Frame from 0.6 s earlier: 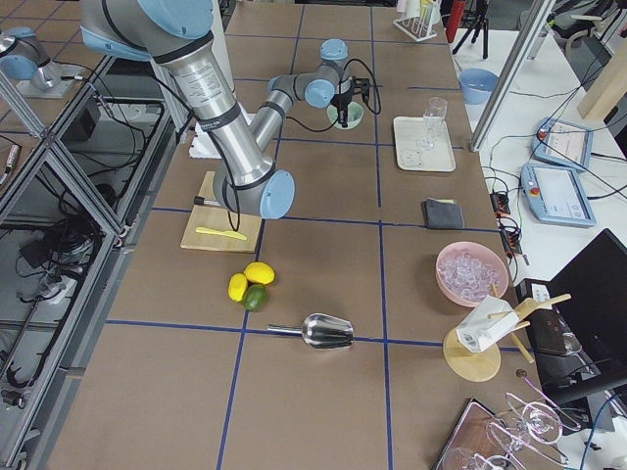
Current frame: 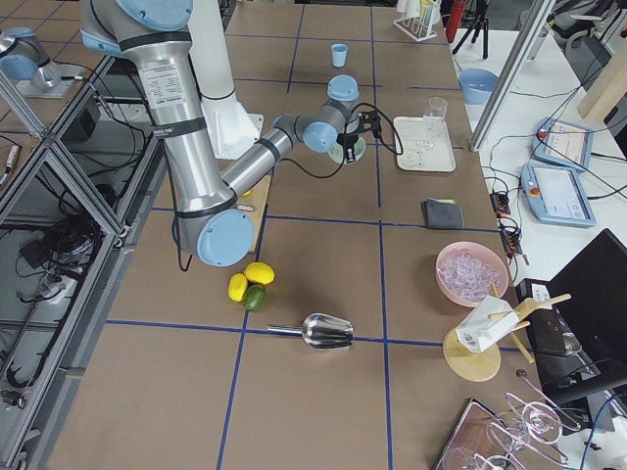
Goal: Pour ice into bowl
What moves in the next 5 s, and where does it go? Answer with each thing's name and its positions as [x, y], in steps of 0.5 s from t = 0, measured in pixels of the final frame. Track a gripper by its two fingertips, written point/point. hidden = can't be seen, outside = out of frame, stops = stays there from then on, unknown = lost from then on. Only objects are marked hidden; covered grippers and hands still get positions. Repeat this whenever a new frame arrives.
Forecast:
light green bowl: [347, 148] [343, 189] [339, 229] [336, 234] [332, 240] [331, 242] [331, 242] hidden hidden [331, 242] [331, 242]
robot's right gripper: [349, 161]/[349, 162] [346, 204]/[347, 205] [344, 243]/[345, 244] [337, 262]/[338, 264] [340, 261]/[342, 274] [347, 268]/[354, 296] [352, 294]/[361, 325] [353, 294]/[361, 327] [332, 313]/[334, 348] [324, 323]/[324, 358] [324, 323]/[324, 358]

